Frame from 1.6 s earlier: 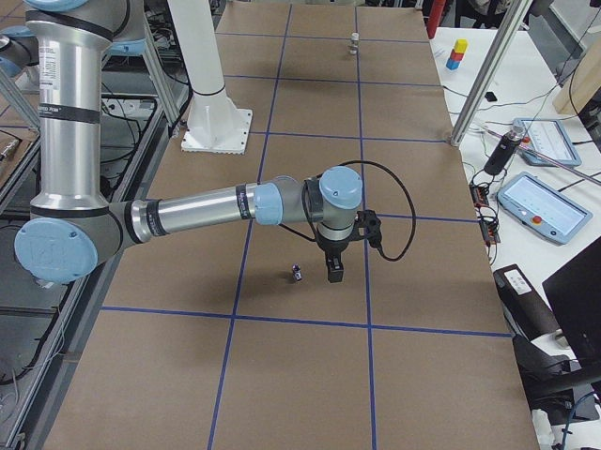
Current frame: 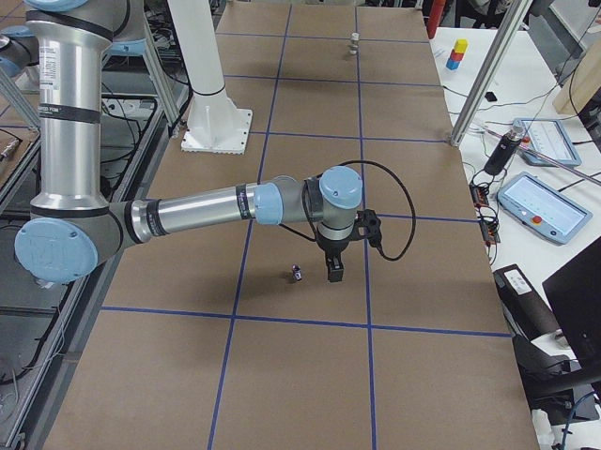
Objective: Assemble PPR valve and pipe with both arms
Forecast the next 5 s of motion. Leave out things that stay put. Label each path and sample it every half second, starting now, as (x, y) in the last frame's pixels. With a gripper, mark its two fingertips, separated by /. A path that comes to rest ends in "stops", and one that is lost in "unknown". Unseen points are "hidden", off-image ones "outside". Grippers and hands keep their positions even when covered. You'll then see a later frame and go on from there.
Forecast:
white PPR valve: (354, 43) (354, 43) (354, 43) (354, 43) (354, 43) (354, 43) (354, 43) (354, 43) (354, 44) (354, 47) (353, 57)
robot's left gripper: outside/(320, 2) outside/(318, 2) outside/(318, 2) outside/(328, 5) (347, 13)/(344, 21) (353, 26)/(349, 33) (354, 30)/(351, 37) (356, 32)/(353, 39) (356, 34)/(353, 40) (355, 36)/(354, 39) (361, 33)/(360, 36)

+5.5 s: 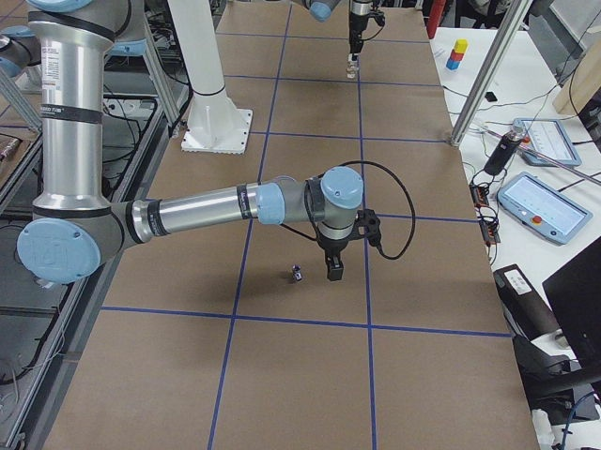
white PPR valve: (352, 67) (352, 86) (352, 105) (352, 124) (352, 127) stops
robot's left gripper: (351, 58)/(352, 61) (352, 89)/(357, 93) (349, 108)/(354, 112) (348, 117)/(354, 121) (348, 119)/(354, 123) (348, 119)/(354, 123) (346, 117)/(356, 123) (343, 101)/(353, 108) (336, 80)/(344, 86) stops
robot's right gripper: (325, 246)/(331, 275) (325, 246)/(331, 276) (325, 246)/(331, 276) (325, 246)/(331, 276) (325, 246)/(331, 276) (325, 247)/(331, 276) (325, 247)/(331, 276) (323, 244)/(327, 273) (309, 247)/(310, 274) (301, 265)/(302, 293) (304, 257)/(302, 283)

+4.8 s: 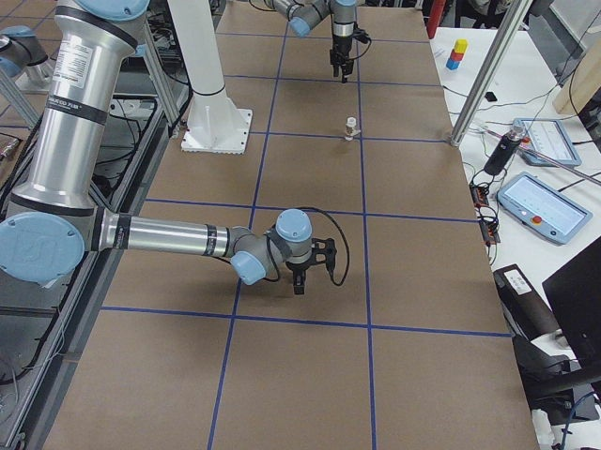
small metal pipe fitting: hidden hidden hidden hidden hidden (294, 273) (302, 260) (315, 239) (349, 184) (352, 145) (355, 110)
robot's left gripper: (336, 77)/(343, 83) (336, 77)/(343, 83) (336, 77)/(343, 83) (336, 77)/(343, 82) (336, 77)/(344, 82) (336, 76)/(344, 82) (336, 76)/(344, 82) (337, 71)/(344, 77) (335, 52)/(338, 58) (338, 36)/(339, 44) (338, 32)/(338, 40)
robot's right gripper: (302, 261)/(302, 288) (304, 254)/(302, 279) (301, 256)/(300, 278) (299, 257)/(299, 277) (299, 258)/(298, 276) (298, 264)/(297, 272) (300, 257)/(299, 265) (318, 232)/(317, 239) (354, 173)/(352, 180) (358, 115)/(356, 121) (359, 102)/(356, 106)

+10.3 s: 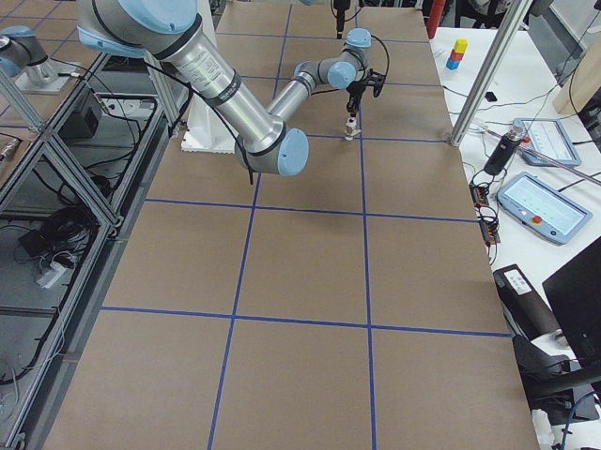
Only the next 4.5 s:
robot's left gripper: (338, 31)/(338, 39) (338, 30)/(338, 39) (338, 30)/(338, 38) (342, 22)/(342, 29) (346, 5)/(343, 13) outside/(338, 2) outside stops
robot's right gripper: (355, 111)/(353, 116) (355, 111)/(352, 118) (356, 107)/(352, 117) (358, 105)/(351, 121) (358, 143)/(355, 163) (353, 199)/(354, 223) (346, 239)/(350, 267) (347, 261)/(353, 291) (353, 260)/(358, 291) (354, 260)/(360, 290)

